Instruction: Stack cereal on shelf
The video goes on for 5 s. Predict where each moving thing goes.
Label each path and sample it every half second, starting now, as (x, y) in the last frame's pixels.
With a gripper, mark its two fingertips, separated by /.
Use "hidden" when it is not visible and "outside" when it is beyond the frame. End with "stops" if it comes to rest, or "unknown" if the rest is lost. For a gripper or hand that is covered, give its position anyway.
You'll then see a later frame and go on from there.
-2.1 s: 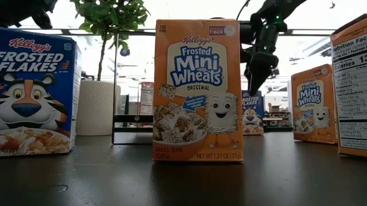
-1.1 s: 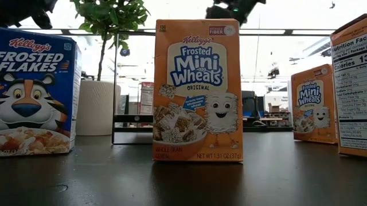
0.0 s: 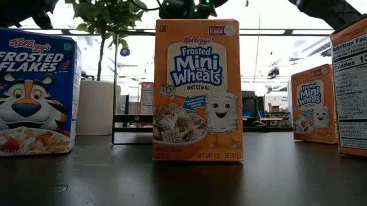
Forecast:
blue Frosted Flakes box: hidden hidden hidden hidden hidden hidden hidden (163, 94) (161, 94) (158, 94) (155, 94)
right gripper: (185, 62)/(180, 61) (188, 61)/(182, 60) (204, 64)/(196, 64) (190, 81)/(178, 81) (183, 83)/(171, 83) (180, 83)/(166, 83) (176, 83)/(162, 83) (173, 82)/(160, 82) (172, 82)/(158, 82) (170, 81)/(157, 81) (169, 82)/(156, 82)

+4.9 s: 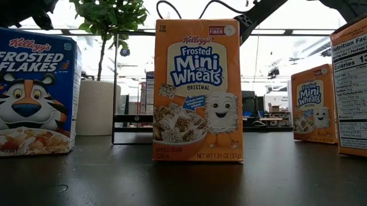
blue Frosted Flakes box: (156, 94) (153, 93) (153, 93) (146, 93) stops
right gripper: (169, 81)/(156, 81) (168, 83)/(156, 83) (169, 86)/(157, 86) (162, 85)/(155, 85) (162, 85)/(155, 85) (163, 85)/(156, 85) (168, 82)/(161, 82) (190, 66)/(181, 66) (234, 43)/(241, 42) (291, 40)/(310, 38) (318, 53)/(338, 50)

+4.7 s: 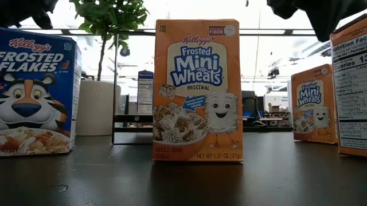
orange Mini Wheats box: (317, 104) (317, 104) (317, 104) (312, 93) (307, 82) (259, 62) hidden hidden hidden hidden hidden
right gripper: (323, 42)/(342, 40) (315, 62)/(334, 58) (306, 81)/(327, 76) (302, 74)/(321, 70) (298, 68)/(314, 65) (229, 50)/(242, 48) (191, 59)/(205, 58) (183, 65)/(197, 65) stops

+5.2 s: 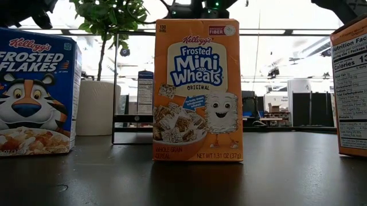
orange Mini Wheats box: hidden hidden hidden (163, 87) (160, 86) (156, 85) (156, 86) (151, 85) (147, 86) (139, 86) (138, 86)
right gripper: (181, 68)/(196, 68) (177, 69)/(192, 69) (171, 70)/(187, 70) (160, 70)/(177, 70) (157, 68)/(175, 68) (156, 63)/(173, 65) (157, 64)/(174, 65) (156, 65)/(171, 66) (156, 72)/(167, 72) (151, 88)/(161, 87) (154, 82)/(163, 81)

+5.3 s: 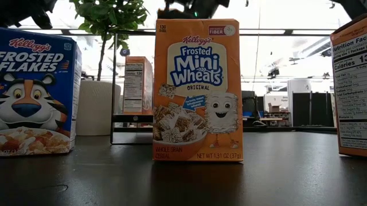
orange Mini Wheats box: (198, 90) (198, 90) (198, 90) (198, 90) (198, 90) (198, 90) (198, 90) (198, 90) (198, 90) (194, 87) (177, 70)
right gripper: (161, 65)/(169, 65) (130, 43)/(136, 45) (134, 54)/(138, 56) (133, 47)/(138, 49) (133, 42)/(138, 45) outside outside outside (200, 19)/(242, 21) (209, 22)/(238, 32) (190, 12)/(213, 19)

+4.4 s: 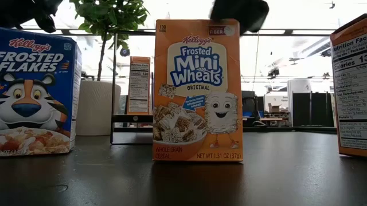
orange Mini Wheats box: (198, 90) (180, 73) (162, 56) (167, 44) (187, 35) (194, 57) (183, 78) (181, 85) (186, 87) stops
right gripper: (213, 24)/(243, 34) (194, 14)/(218, 21) (174, 4)/(193, 8) (176, 3)/(192, 4) (193, 8)/(206, 6) (196, 37)/(209, 34) (185, 59)/(199, 56) (181, 57)/(194, 57) (182, 46)/(192, 50) (188, 57)/(195, 59) (193, 67)/(198, 69)

